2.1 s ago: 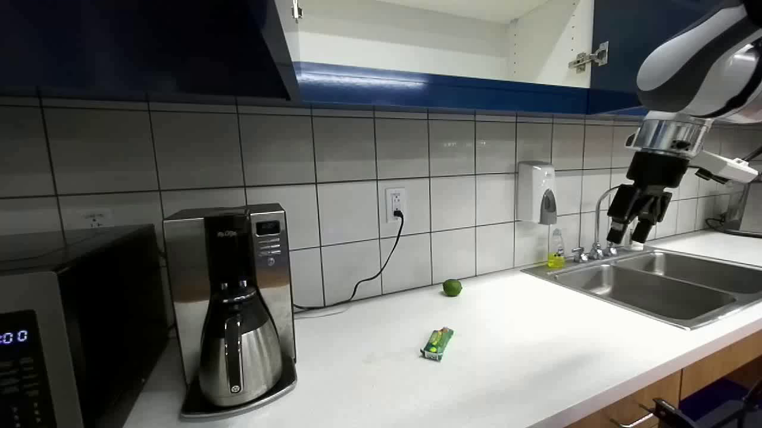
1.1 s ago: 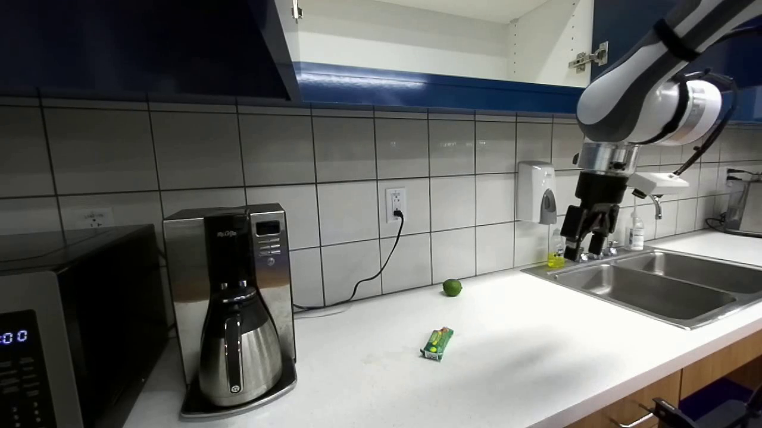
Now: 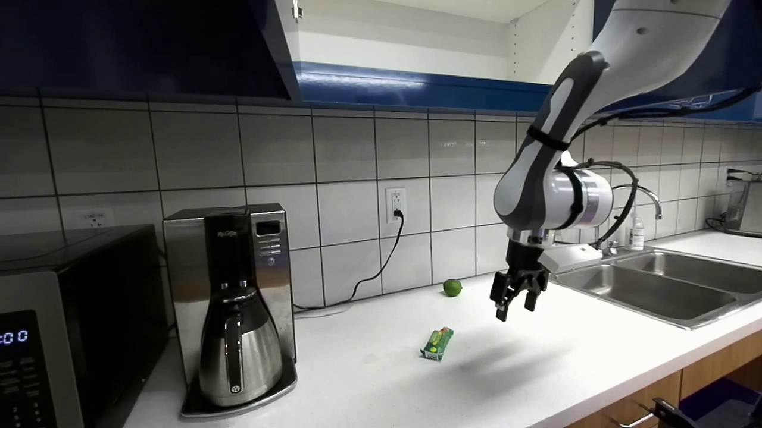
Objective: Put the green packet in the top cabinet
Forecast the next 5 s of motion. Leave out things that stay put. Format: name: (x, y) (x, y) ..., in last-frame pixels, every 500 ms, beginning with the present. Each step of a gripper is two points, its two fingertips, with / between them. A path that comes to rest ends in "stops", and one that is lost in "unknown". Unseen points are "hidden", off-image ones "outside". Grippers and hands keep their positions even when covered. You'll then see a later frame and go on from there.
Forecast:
gripper: (528, 309)/(504, 319) (499, 318)/(475, 330) (482, 324)/(460, 336) (468, 323)/(447, 336) (461, 324)/(440, 337) (460, 324)/(439, 337) (464, 326)/(441, 338) (464, 325)/(436, 334) (465, 326)/(434, 332) (460, 327)/(429, 331) (456, 334)/(424, 338)

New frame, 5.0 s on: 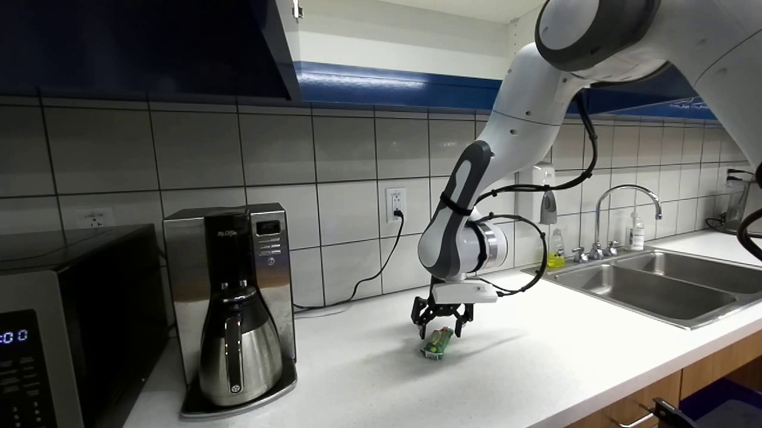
green packet: (437, 344) (437, 344) (437, 344) (437, 343) (438, 342) (437, 339) (440, 334) (446, 330) (451, 325) (465, 324) (482, 323)
gripper: (456, 334)/(424, 338) (454, 338)/(421, 340) (454, 339)/(421, 341) (452, 344)/(423, 346) (444, 345)/(429, 346) (444, 345)/(429, 346) (441, 330)/(427, 330) (439, 322)/(425, 324) (451, 325)/(439, 329) (468, 325)/(457, 330) (484, 324)/(473, 330)

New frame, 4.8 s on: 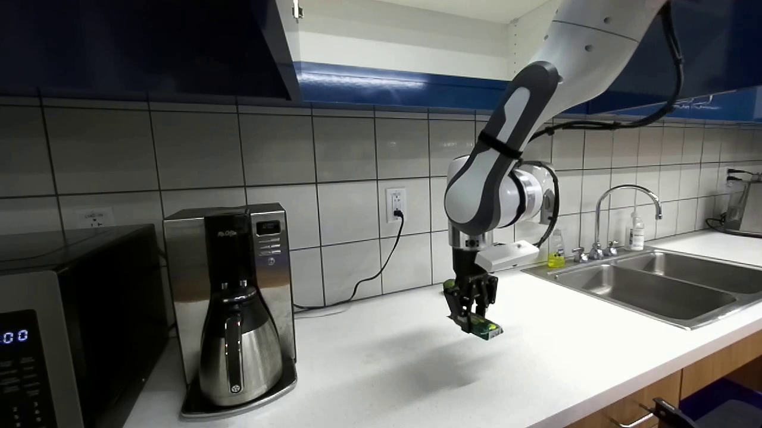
green packet: (476, 325) (489, 319) (488, 293) (477, 249) (467, 206) (460, 168) (455, 136) (451, 106) (449, 86) (446, 71) (442, 63)
gripper: (478, 325)/(467, 331) (490, 320)/(478, 326) (488, 293)/(477, 300) (478, 250)/(467, 256) (469, 208)/(457, 212) (461, 170)/(449, 174) (455, 138)/(442, 142) (455, 107)/(441, 111) (456, 83)/(443, 87) (448, 70)/(435, 74) (447, 61)/(434, 64)

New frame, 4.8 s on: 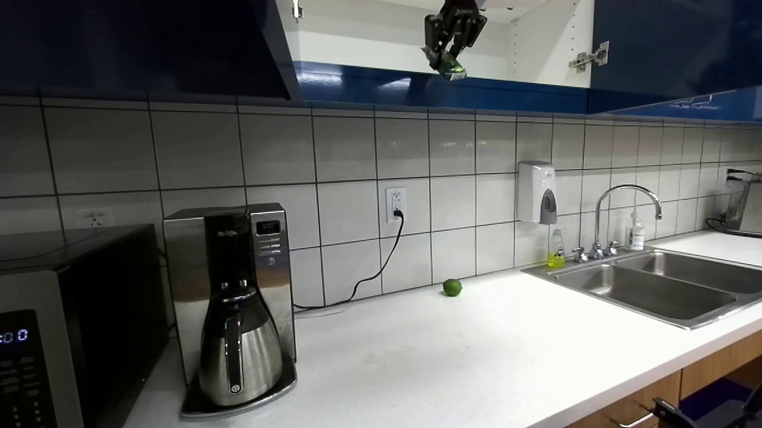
green packet: (444, 64) (440, 61) (435, 57) (433, 59) (431, 64) (430, 70) stops
gripper: (447, 64)/(434, 67) (445, 61)/(432, 63) (437, 66)/(424, 68) (437, 55)/(424, 56) (431, 67)/(419, 67) (432, 70)/(417, 71) (440, 68)/(412, 70) (445, 62)/(417, 64) (461, 51)/(431, 53) (480, 79)/(450, 83) (501, 145)/(472, 150)

